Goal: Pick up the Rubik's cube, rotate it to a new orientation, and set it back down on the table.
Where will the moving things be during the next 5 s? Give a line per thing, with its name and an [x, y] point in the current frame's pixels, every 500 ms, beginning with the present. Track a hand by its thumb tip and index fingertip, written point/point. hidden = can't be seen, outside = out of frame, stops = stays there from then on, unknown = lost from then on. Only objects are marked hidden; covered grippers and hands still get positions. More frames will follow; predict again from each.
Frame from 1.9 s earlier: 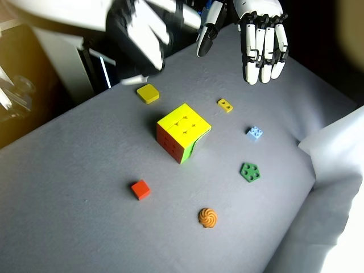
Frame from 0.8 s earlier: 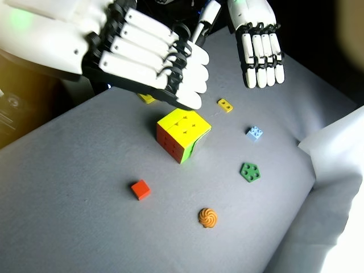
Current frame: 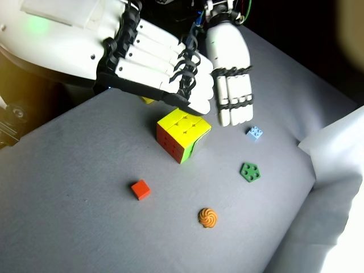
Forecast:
Rubik's cube: [183, 133] [183, 133] [183, 133] [183, 133] [183, 133] [183, 134] [184, 135] [184, 135] [184, 135] [186, 133] [191, 130]
left robot hand: [156, 77]/[212, 67] [151, 74]/[208, 67] [150, 73]/[207, 66] [150, 71]/[207, 64] [150, 69]/[207, 61] [150, 68]/[207, 60] [151, 66]/[208, 59] [150, 65]/[208, 58] [147, 61]/[205, 60] [141, 68]/[202, 66] [129, 95]/[196, 78]
right robot hand: [187, 83]/[225, 125] [180, 101]/[214, 142] [178, 108]/[213, 148] [173, 111]/[206, 153] [173, 113]/[206, 157] [172, 115]/[206, 161] [172, 116]/[206, 163] [171, 116]/[203, 162] [170, 117]/[199, 157] [171, 115]/[200, 153] [176, 109]/[208, 152]

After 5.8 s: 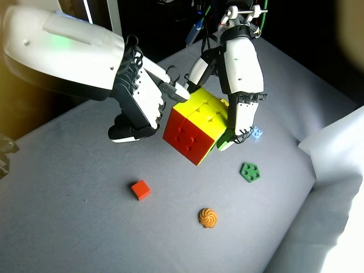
Rubik's cube: [198, 125] [200, 124] [202, 124] [204, 124] [206, 124] [208, 125] stops
left robot hand: [111, 136]/[188, 98] [114, 138]/[185, 100] [117, 139]/[182, 102] [120, 141]/[181, 106] [124, 145]/[181, 110] [126, 148]/[182, 114] [125, 152]/[179, 118] [122, 163]/[174, 132] [120, 169]/[172, 142] [124, 163]/[174, 135] [127, 157]/[176, 127]
right robot hand: [184, 99]/[220, 149] [183, 100]/[222, 149] [183, 101]/[224, 149] [184, 102]/[227, 148] [186, 104]/[230, 148] [188, 105]/[233, 149] [189, 106]/[234, 149] [187, 105]/[234, 148] [186, 104]/[232, 148] [187, 104]/[234, 148] [188, 104]/[236, 148]

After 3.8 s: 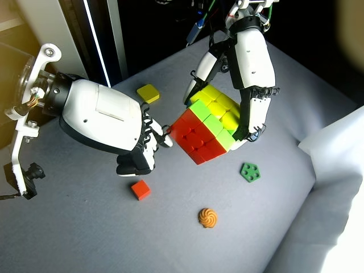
Rubik's cube: [208, 123] [209, 124] [210, 124] [211, 124] [214, 125] [217, 126] [210, 125] [205, 128] [201, 131] [196, 132] [192, 132]
left robot hand: [119, 172]/[171, 145] [122, 165]/[173, 138] [126, 159]/[175, 130] [129, 155]/[177, 126] [131, 162]/[179, 132] [133, 166]/[180, 137] [132, 151]/[177, 118] [125, 130]/[193, 89] [122, 134]/[208, 86] stops
right robot hand: [185, 104]/[231, 148] [187, 104]/[234, 148] [188, 104]/[236, 148] [189, 105]/[238, 148] [191, 106]/[240, 149] [192, 106]/[243, 149] [187, 104]/[234, 149] [186, 106]/[224, 151] [187, 110]/[215, 152] [185, 108]/[215, 155] [182, 106]/[218, 158]

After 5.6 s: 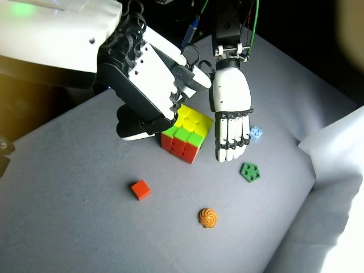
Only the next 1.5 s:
right robot hand: [178, 103]/[221, 161] [182, 93]/[230, 157] [187, 78]/[249, 143] [185, 73]/[257, 134]

